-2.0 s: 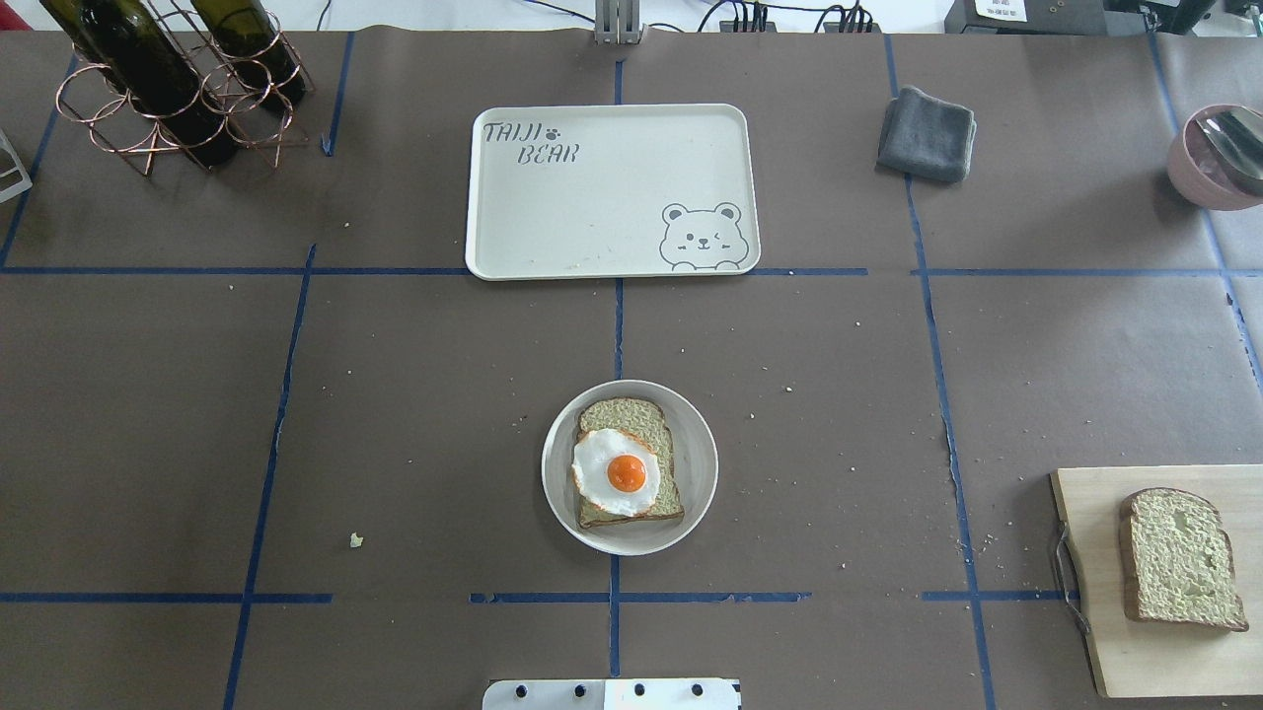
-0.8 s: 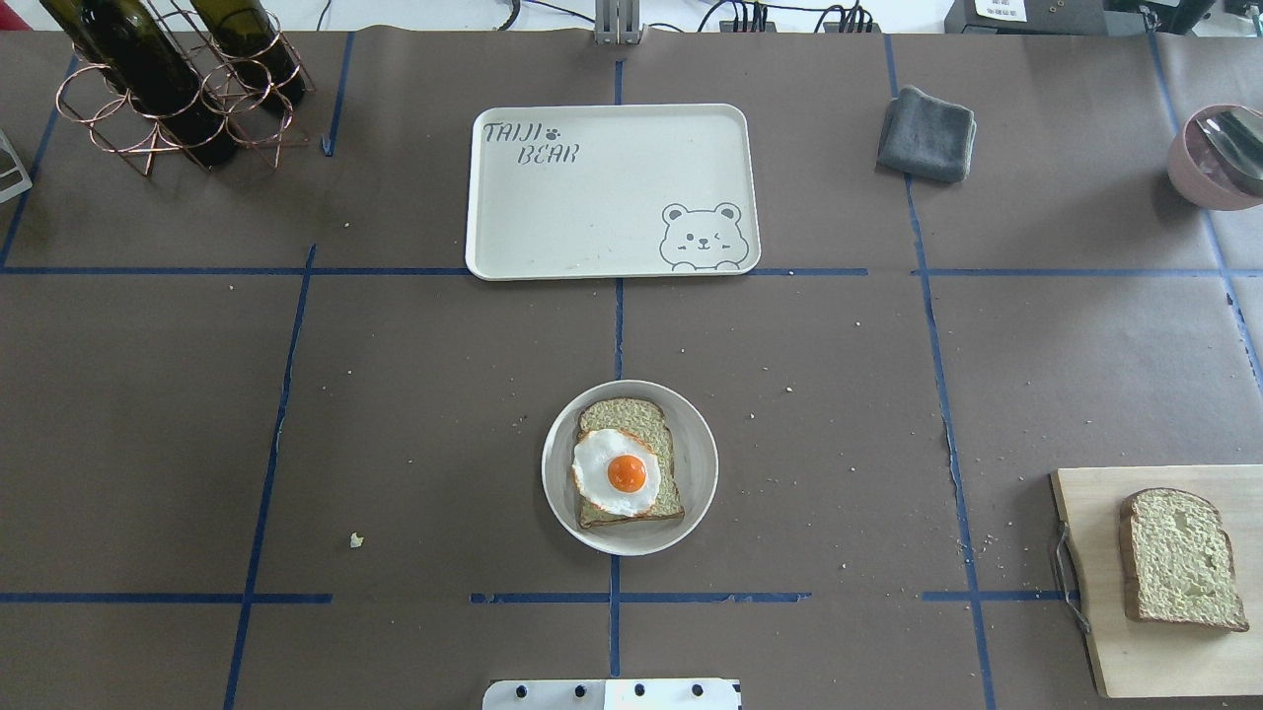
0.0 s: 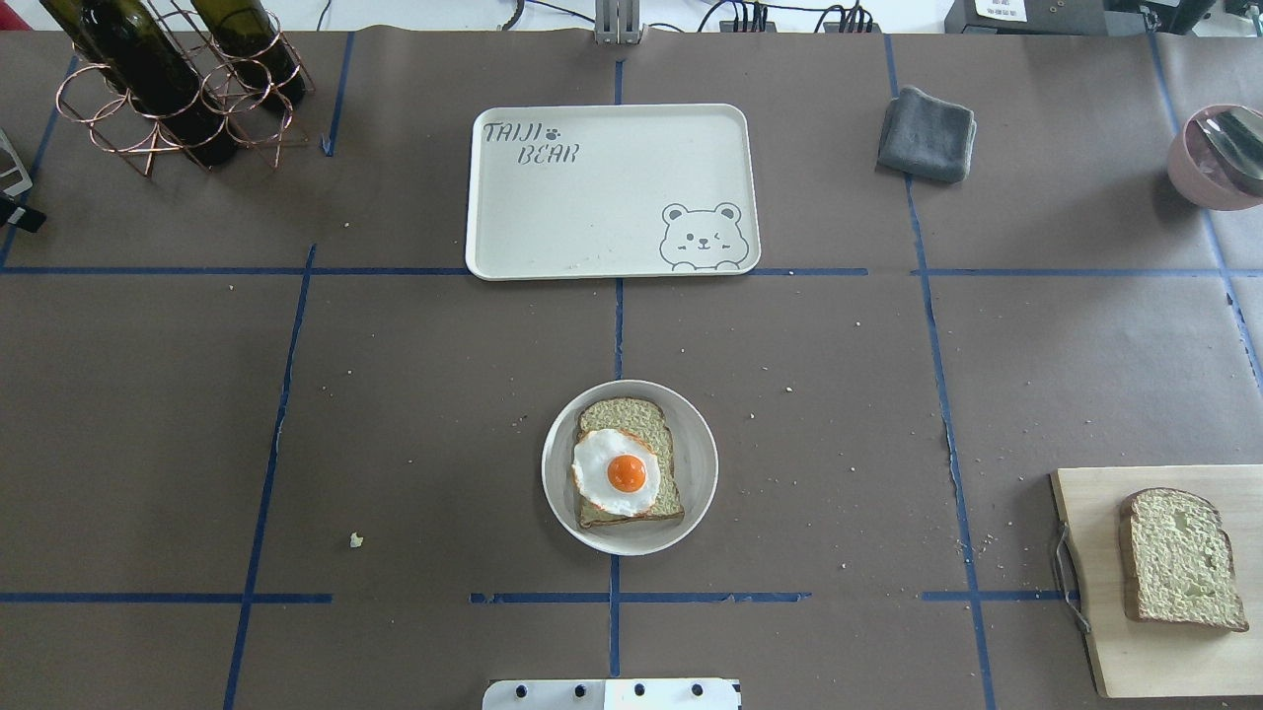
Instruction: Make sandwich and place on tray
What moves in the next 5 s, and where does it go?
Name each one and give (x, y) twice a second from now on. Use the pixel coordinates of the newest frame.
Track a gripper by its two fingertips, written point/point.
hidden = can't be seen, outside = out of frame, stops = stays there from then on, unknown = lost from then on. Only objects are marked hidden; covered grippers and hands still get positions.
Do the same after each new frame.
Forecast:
plain bread slice: (1182, 560) (1182, 560) (1182, 560) (1182, 560) (1182, 560) (1182, 560) (1183, 560) (1185, 561) (1187, 562) (1169, 557) (1131, 499)
robot's left gripper: outside/(50, 227) (78, 215)/(133, 245) (139, 242)/(194, 265) (156, 252)/(212, 272) stops
robot's right gripper: outside outside outside (1216, 513)/outside (1202, 550)/outside (1213, 568)/outside (1212, 570)/(1253, 570) (1209, 572)/(1246, 572) (1218, 574)/(1227, 574) (1207, 566)/(1213, 566) (1179, 510)/(1184, 510)

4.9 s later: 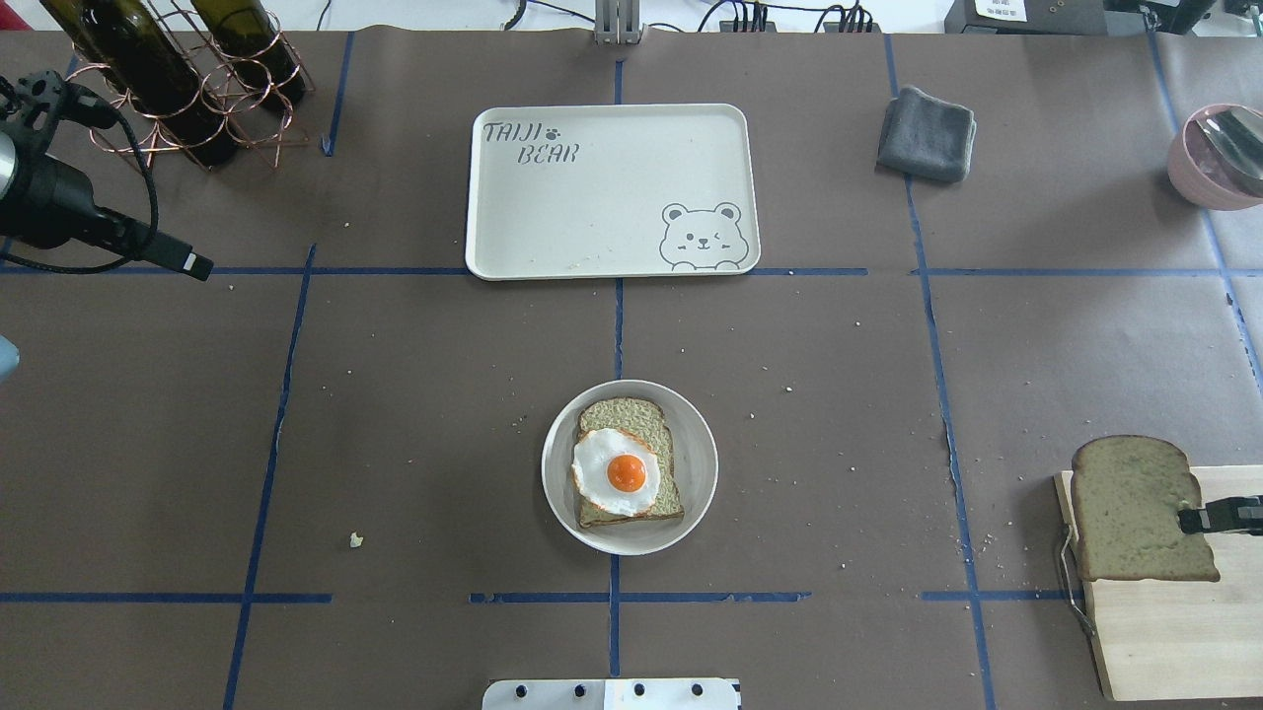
plain bread slice: (1141, 511) (1056, 425) (921, 368) (646, 419) (626, 447) stops
robot's left gripper: (153, 252)/(208, 272) (155, 251)/(211, 271) (156, 252)/(212, 271) (156, 253)/(212, 272) (157, 254)/(213, 274) (189, 260)/(247, 277) (304, 299)/(369, 308) (423, 395)/(492, 398) (487, 451)/(537, 453) (523, 489)/(563, 490) (542, 491)/(563, 492)
robot's right gripper: (1184, 521)/(1189, 521) (1091, 427)/(1096, 428) (854, 380)/(860, 381) (674, 438)/(680, 439) (660, 465)/(666, 466) (652, 454)/(683, 458) (683, 377)/(757, 393) (784, 330)/(861, 334) (860, 319)/(936, 315) (886, 313)/(962, 307) (891, 310)/(967, 304)

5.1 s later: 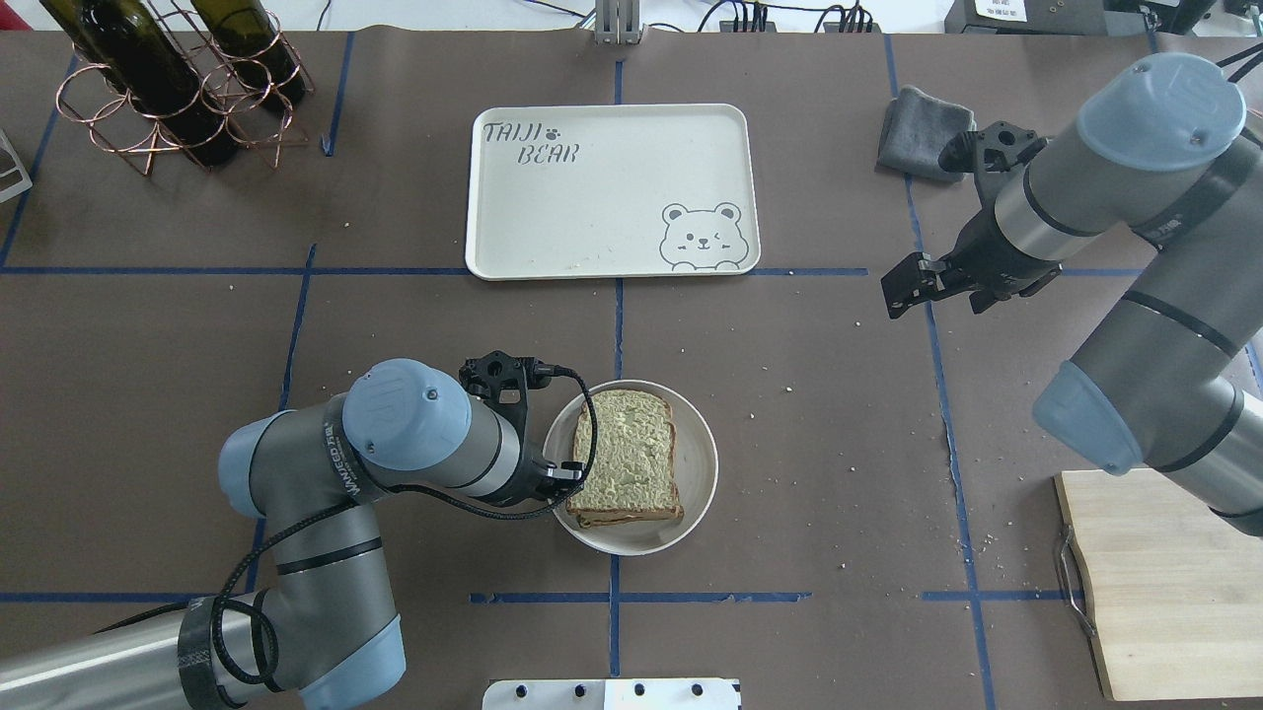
plain bread slice: (624, 456) (630, 456) (643, 457) (617, 376) (603, 292) (610, 205) (605, 125) (614, 144) stops
round white plate: (629, 467) (634, 467) (639, 464) (615, 390) (604, 314) (613, 234) (609, 150) (618, 170) (619, 180) stops
bread slice with fried egg: (628, 463) (632, 464) (637, 464) (615, 393) (603, 320) (615, 239) (611, 160) (619, 176) stops
robot's left gripper: (545, 491)/(563, 491) (554, 488)/(566, 488) (559, 463)/(564, 463) (524, 404)/(529, 403) (524, 329)/(528, 327) (550, 240)/(553, 237) (561, 203)/(563, 200) (570, 222)/(576, 215) (518, 221)/(562, 170) (407, 208)/(474, 174) (240, 190)/(320, 181)
robot's right gripper: (891, 309)/(967, 304) (897, 310)/(974, 305) (922, 305)/(998, 300) (1017, 311)/(1090, 303) (1154, 299)/(1226, 284) outside outside outside stops

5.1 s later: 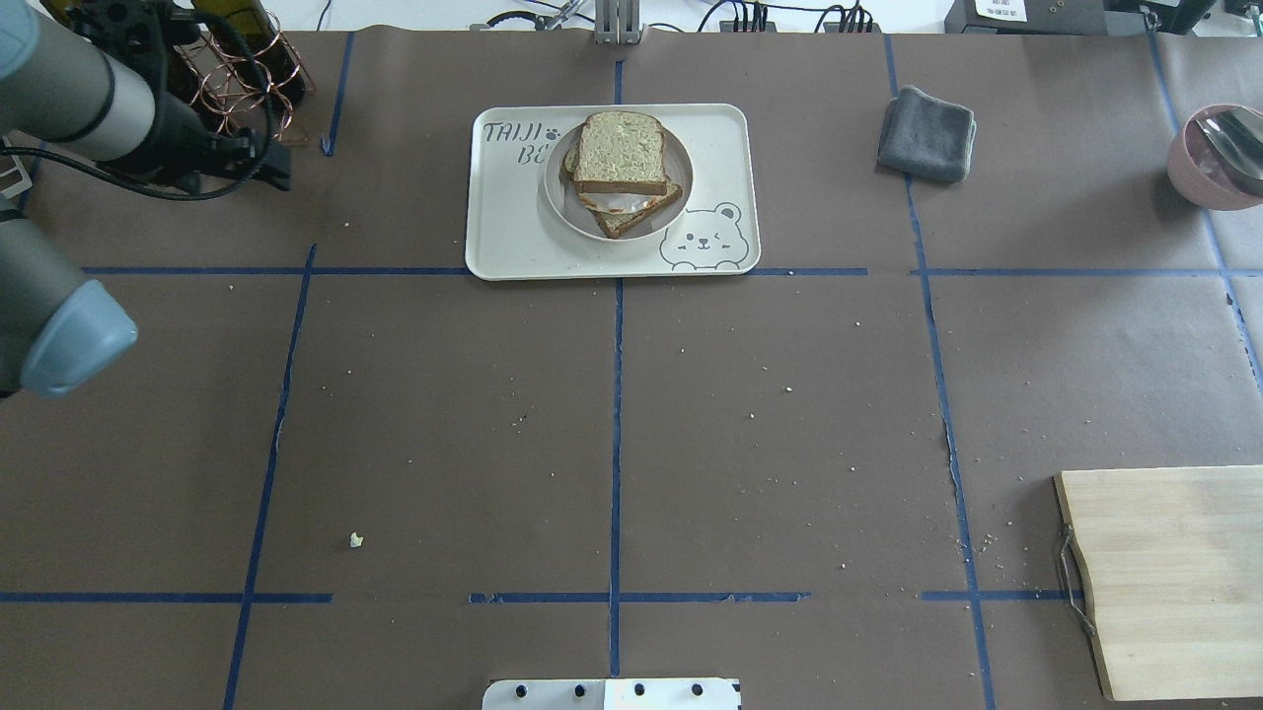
robot's left gripper: (204, 185)/(285, 181) outside/(9, 175) outside outside outside outside outside outside outside outside outside

